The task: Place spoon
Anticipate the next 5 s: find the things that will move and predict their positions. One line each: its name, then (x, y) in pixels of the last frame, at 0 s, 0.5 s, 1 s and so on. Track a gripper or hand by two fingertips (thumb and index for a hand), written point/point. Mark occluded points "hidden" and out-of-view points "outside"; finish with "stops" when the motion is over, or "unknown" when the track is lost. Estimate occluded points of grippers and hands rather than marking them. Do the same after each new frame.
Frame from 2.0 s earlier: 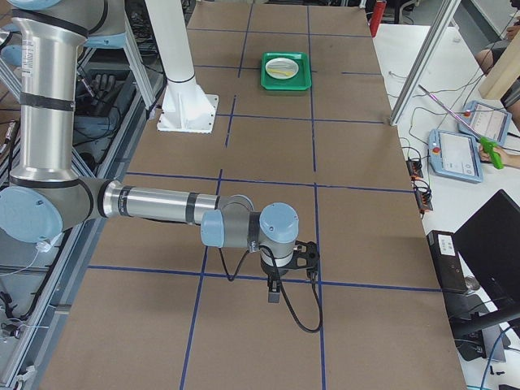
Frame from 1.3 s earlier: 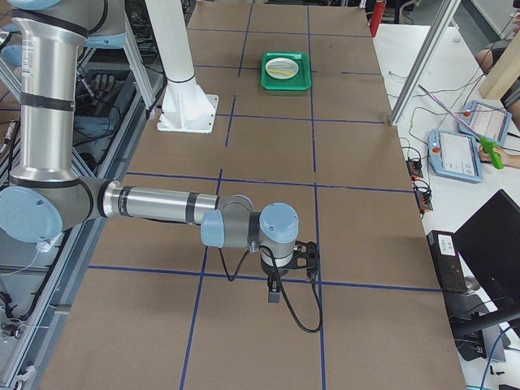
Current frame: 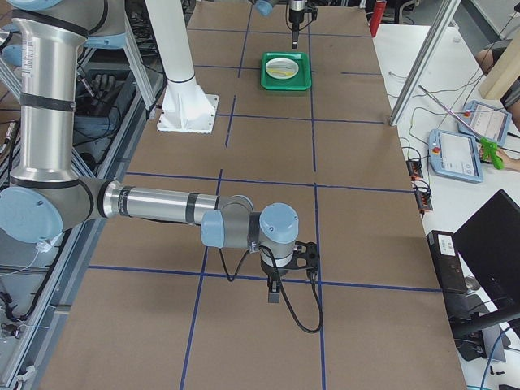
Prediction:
yellow plastic spoon: (282, 73) (282, 73) (282, 73) (282, 73) (282, 73) (282, 73) (282, 70) (283, 64) (284, 59) (287, 65) (288, 70)
human hand: (487, 149)/(480, 153) (503, 154)/(500, 158) outside outside outside outside outside outside outside outside outside
robot's left gripper: (291, 48)/(291, 56) (286, 62)/(286, 69) (282, 69)/(282, 75) (281, 71)/(281, 77) (279, 73)/(279, 79) (279, 75)/(279, 80) (279, 76)/(279, 78) (279, 72)/(279, 74) (282, 61)/(281, 63) (286, 67)/(286, 69) (285, 77)/(285, 79)

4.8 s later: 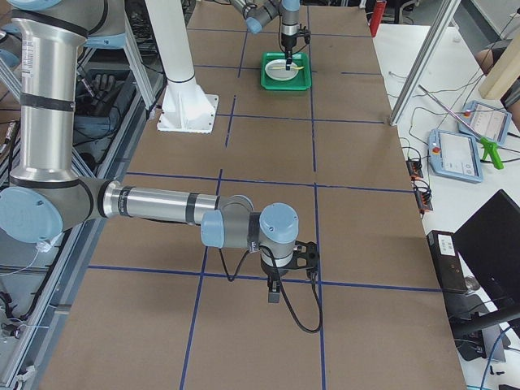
yellow plastic spoon: (289, 67) (287, 73) (285, 79) (284, 81) stops
robot's left gripper: (286, 72)/(286, 74) (283, 81)/(283, 83) (281, 84)/(282, 85) (282, 84)/(282, 86) (282, 80)/(283, 87) (290, 67)/(291, 75) (308, 34)/(306, 42) (313, 7)/(309, 16) outside/(298, 3) outside/(285, 0) outside/(284, 0)

